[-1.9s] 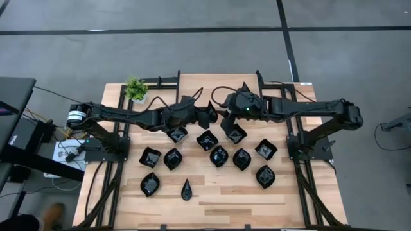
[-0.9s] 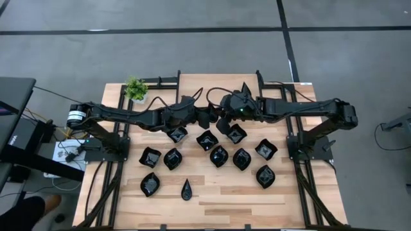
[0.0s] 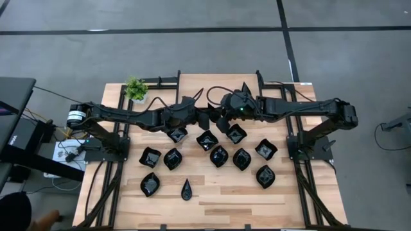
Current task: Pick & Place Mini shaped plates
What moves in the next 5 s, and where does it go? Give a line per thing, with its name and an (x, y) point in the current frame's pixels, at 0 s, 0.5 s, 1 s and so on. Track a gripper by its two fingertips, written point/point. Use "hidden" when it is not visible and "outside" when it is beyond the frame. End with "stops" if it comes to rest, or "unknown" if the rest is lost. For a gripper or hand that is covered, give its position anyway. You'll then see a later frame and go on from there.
black teardrop plate: (213, 113) (222, 105) (234, 94) (245, 86) (246, 88) (247, 89) (247, 90) stops
robot's left gripper: (210, 108)/(212, 110) (208, 107)/(211, 109) (198, 104)/(200, 106) (190, 107)/(192, 108) stops
robot's right gripper: (215, 109)/(215, 109) (220, 106)/(220, 106) (240, 88)/(240, 88) (248, 84)/(248, 84) (246, 88)/(246, 88) (248, 88)/(248, 88) (248, 89)/(248, 89) (246, 89)/(249, 87) (247, 89)/(250, 87) (251, 92)/(251, 92) (248, 88)/(248, 88)

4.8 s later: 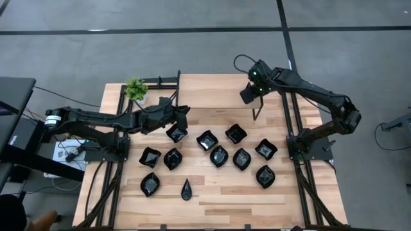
robot's left gripper: (188, 106)/(190, 108) (188, 106)/(191, 108) (189, 106)/(191, 108) (190, 108)/(192, 109) (190, 108)/(192, 110) (194, 120)/(195, 123) (195, 140)/(196, 142) (192, 154)/(192, 157) (197, 174)/(198, 176) (187, 197)/(188, 198) (188, 193)/(189, 193)
robot's right gripper: (250, 91)/(250, 91) (247, 91)/(247, 91) (243, 94)/(243, 94) (241, 96)/(241, 96) (245, 88)/(245, 88) (270, 116)/(270, 116) (271, 125)/(271, 125) (264, 132)/(264, 132) (262, 135)/(262, 135) stops

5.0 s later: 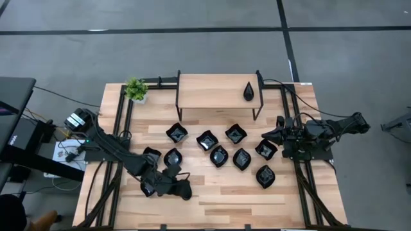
black teardrop plate: (186, 191) (186, 191) (186, 191) (186, 191) (186, 191) (186, 191) (186, 191) (187, 190) (197, 171) (213, 141) (219, 117)
robot's left gripper: (188, 193)/(189, 193) (185, 188)/(185, 188) (181, 183)/(181, 183) (177, 183)/(181, 184) (178, 185)/(184, 185) (181, 189)/(185, 190) (181, 189)/(185, 190) (184, 188)/(185, 188) (190, 180)/(190, 180) (212, 142)/(212, 142) (215, 112)/(215, 112)
robot's right gripper: (261, 136)/(261, 136) (261, 136)/(261, 136) (261, 136)/(261, 136) (261, 136)/(261, 136) (261, 136)/(261, 136) (261, 136)/(261, 136) (262, 135)/(262, 135) (262, 135)/(262, 135) (262, 135)/(262, 135) (261, 134)/(261, 133) (240, 121)/(241, 119)

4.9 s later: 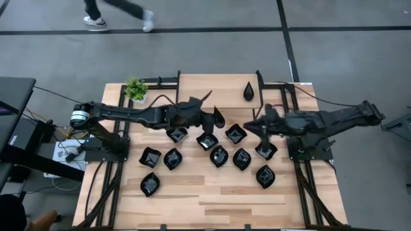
black teardrop plate: (219, 118) (218, 112) (218, 110) (218, 109) (218, 108) (218, 108) (218, 108) (222, 108) (237, 94) (248, 87) (249, 89)
robot's left gripper: (216, 115)/(216, 115) (215, 109)/(215, 109) (215, 107)/(215, 107) (215, 106)/(215, 106) (215, 105)/(215, 105) (215, 105)/(215, 105) (215, 105)/(216, 106) (215, 104)/(216, 106) (212, 103)/(215, 105) (195, 104)/(199, 106) (184, 102)/(187, 104)
robot's right gripper: (244, 125)/(244, 123) (227, 111)/(229, 108) (220, 109)/(223, 104) (219, 107)/(221, 102) (218, 107)/(221, 102) (219, 105)/(220, 102) (219, 104)/(220, 104) (222, 103)/(222, 103) (243, 87)/(244, 87) (250, 84)/(250, 84) (250, 87)/(250, 87)

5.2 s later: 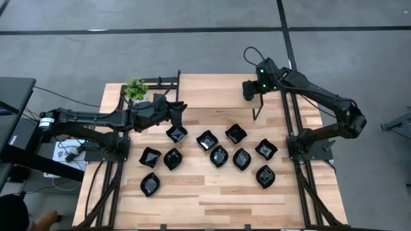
robot's left gripper: (184, 102)/(187, 105) (184, 102)/(187, 105) (185, 102)/(187, 104) (185, 102)/(187, 104) (185, 102)/(187, 104) (185, 102)/(188, 104) (185, 103)/(188, 106) (186, 106)/(189, 109) (188, 115)/(190, 119) (186, 134)/(188, 138) (186, 135)/(188, 139)
robot's right gripper: (250, 88)/(250, 88) (252, 89)/(252, 89) (251, 88)/(252, 88) (250, 87)/(252, 87) (253, 91)/(254, 90) (252, 92)/(253, 91) (258, 90)/(260, 89) (267, 121)/(268, 120) (260, 133)/(261, 132) (256, 146)/(257, 145) (253, 154)/(254, 152)

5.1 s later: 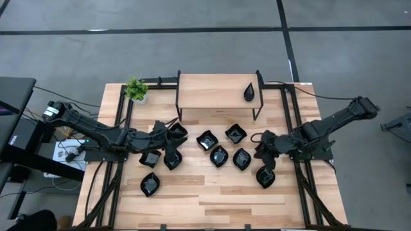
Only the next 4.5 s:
robot's right gripper: (254, 157)/(254, 156) (249, 156)/(250, 154) (253, 151)/(254, 149) (258, 156)/(259, 154) (250, 159)/(251, 156) (264, 169)/(266, 166) (276, 155)/(279, 154) (271, 154)/(275, 154) (269, 161)/(272, 162) (267, 157)/(270, 159)

